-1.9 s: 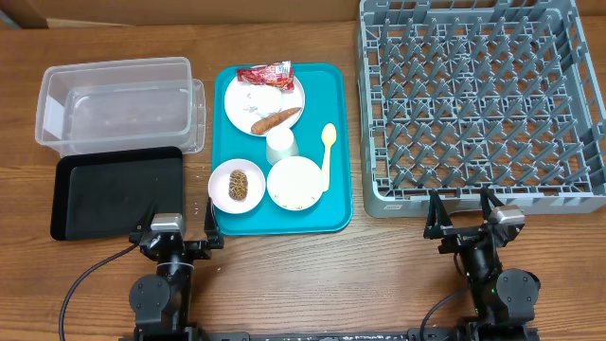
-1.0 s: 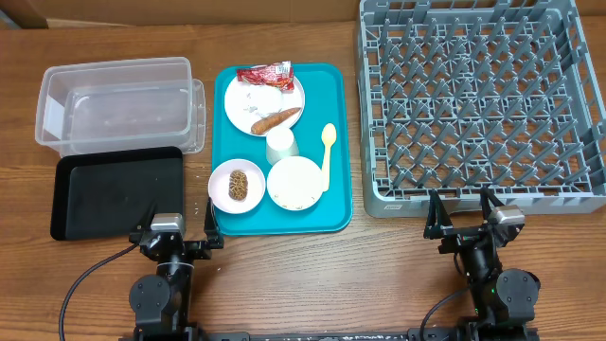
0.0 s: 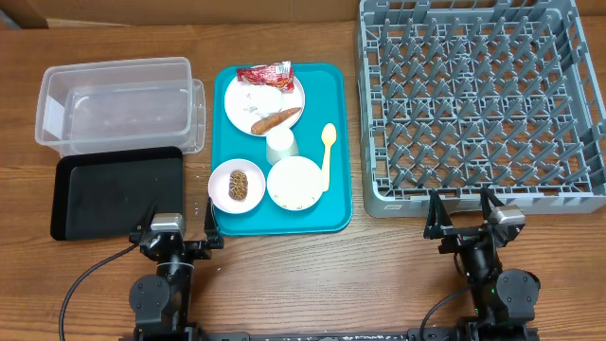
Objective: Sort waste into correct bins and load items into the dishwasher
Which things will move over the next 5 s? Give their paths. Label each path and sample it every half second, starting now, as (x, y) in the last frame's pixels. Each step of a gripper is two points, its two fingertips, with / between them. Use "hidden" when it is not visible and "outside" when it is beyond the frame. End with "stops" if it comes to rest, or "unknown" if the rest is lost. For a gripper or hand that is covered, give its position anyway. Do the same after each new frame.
crumpled white napkin: (265, 99) (265, 99) (265, 99) (265, 99) (265, 99) (265, 99) hidden hidden (220, 87) (155, 117) (169, 123)
robot's left gripper: (157, 202)/(208, 199) (156, 191)/(210, 193) (131, 173)/(195, 177) (131, 93)/(196, 96) (220, 59)/(273, 69) (251, 57)/(294, 59) (256, 98)/(281, 95) (267, 97)/(267, 97) (215, 74)/(216, 74) (141, 117)/(170, 102) (139, 60)/(183, 42)
robot's right gripper: (434, 193)/(482, 187) (433, 191)/(483, 181) (461, 194)/(523, 179) (461, 144)/(524, 133) (444, 118)/(501, 114) (431, 120)/(483, 118) stops

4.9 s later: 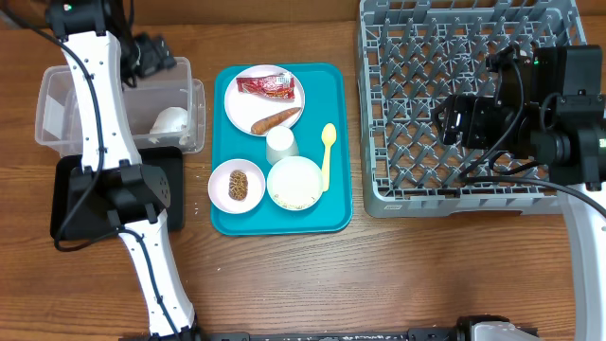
red snack wrapper: (267, 86) (267, 86) (269, 91) (272, 98) (274, 102) (274, 102) (263, 97) (237, 85) (208, 79) (164, 100) (129, 117)
robot's left gripper: (128, 84)/(171, 62) (243, 40)/(287, 46) (244, 69)/(285, 70) (248, 93)/(281, 91) (248, 72)/(285, 76) (251, 86)/(283, 101) (259, 99)/(277, 108) (263, 101)/(263, 101) (184, 46)/(185, 46) (122, 112)/(150, 98) (120, 73)/(168, 59)
robot's right gripper: (433, 122)/(480, 121) (433, 122)/(480, 121) (433, 124)/(480, 124) (430, 126)/(475, 127) stops

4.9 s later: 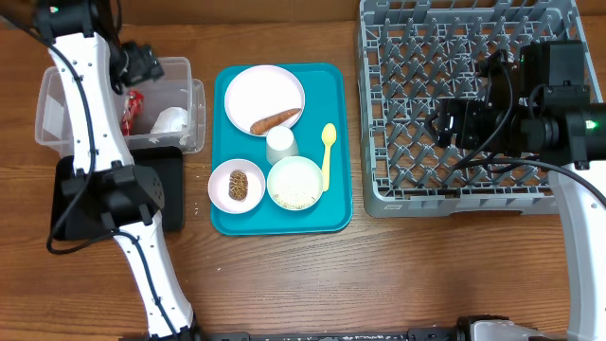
orange carrot: (275, 120) (275, 120) (275, 120) (275, 120) (275, 120) (267, 114) (247, 58) (230, 13) hidden hidden (116, 213)
robot's left gripper: (112, 94)/(157, 75) (232, 58)/(270, 75) (247, 105)/(277, 123) (251, 111)/(276, 127) (252, 117)/(273, 130) (260, 120)/(267, 123) (246, 69)/(255, 72) (217, 41)/(229, 42) (140, 121)/(153, 118) (101, 205)/(109, 197) (121, 220)/(126, 211)

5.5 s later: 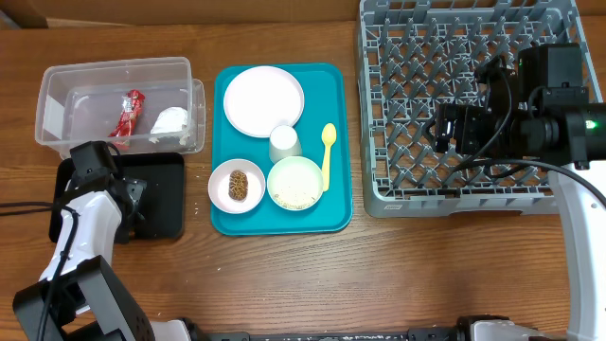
white cup: (285, 144) (285, 144) (285, 144) (285, 144) (285, 144) (285, 144) (285, 144) (285, 144) hidden hidden (329, 132)
robot's left gripper: (118, 232)/(130, 197) (122, 136)/(159, 116) (258, 152)/(291, 164) (267, 162)/(297, 176) (262, 177)/(289, 187) (256, 134)/(290, 137) (163, 98)/(206, 86) (138, 101)/(183, 86) stops
robot's right gripper: (425, 137)/(474, 139) (425, 137)/(474, 138) (425, 137)/(474, 138) (425, 136)/(474, 137) (425, 136)/(474, 138) (405, 110)/(452, 110) (296, 125)/(335, 118) (271, 143)/(308, 133) (275, 142)/(307, 134) (281, 141)/(306, 134) (318, 101)/(348, 98)

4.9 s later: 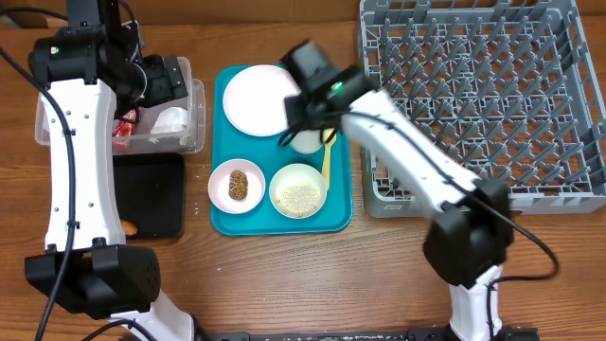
white cup: (307, 135) (419, 117) (422, 137) (422, 151) stops
small pink bowl: (237, 186) (237, 186) (237, 186) (237, 186) (237, 186) (237, 186) (237, 186) (238, 182) (230, 175) (186, 167) (158, 167)
brown food scrap: (238, 185) (238, 185) (238, 185) (238, 185) (238, 185) (238, 185) (238, 185) (237, 181) (228, 174) (182, 166) (154, 161)
robot's left gripper: (138, 103)/(183, 87) (137, 102)/(182, 86) (136, 101)/(181, 85) (137, 101)/(182, 85) (192, 121)/(236, 115) (255, 169)/(282, 166) (254, 172)/(273, 167) (261, 174)/(262, 174) (269, 155)/(269, 155) (233, 145)/(233, 145) (177, 159)/(177, 159)
robot's right gripper: (302, 116)/(330, 111) (420, 96)/(453, 101) (419, 123)/(449, 128) (411, 125)/(458, 135) (407, 84)/(457, 98) (402, 90)/(452, 103) stops

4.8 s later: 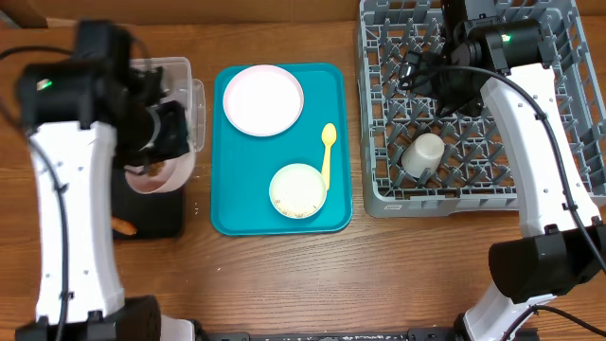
small pink bowl: (160, 162) (155, 174) (150, 181) (162, 156) (193, 124) (238, 110) (244, 129) (251, 148) (254, 155) stops
brown food scrap: (154, 161) hidden (144, 197) (153, 197) (161, 197) hidden hidden hidden hidden (161, 197) (161, 197)
robot's left gripper: (186, 148)/(187, 148) (162, 165)/(162, 165) (142, 174)/(142, 174) (129, 161)/(129, 160) (187, 116)/(187, 116) (260, 117)/(260, 117) (264, 143)/(264, 143) (271, 152)/(275, 153) (264, 146)/(289, 150) (320, 174)/(340, 185) (313, 189)/(323, 194)

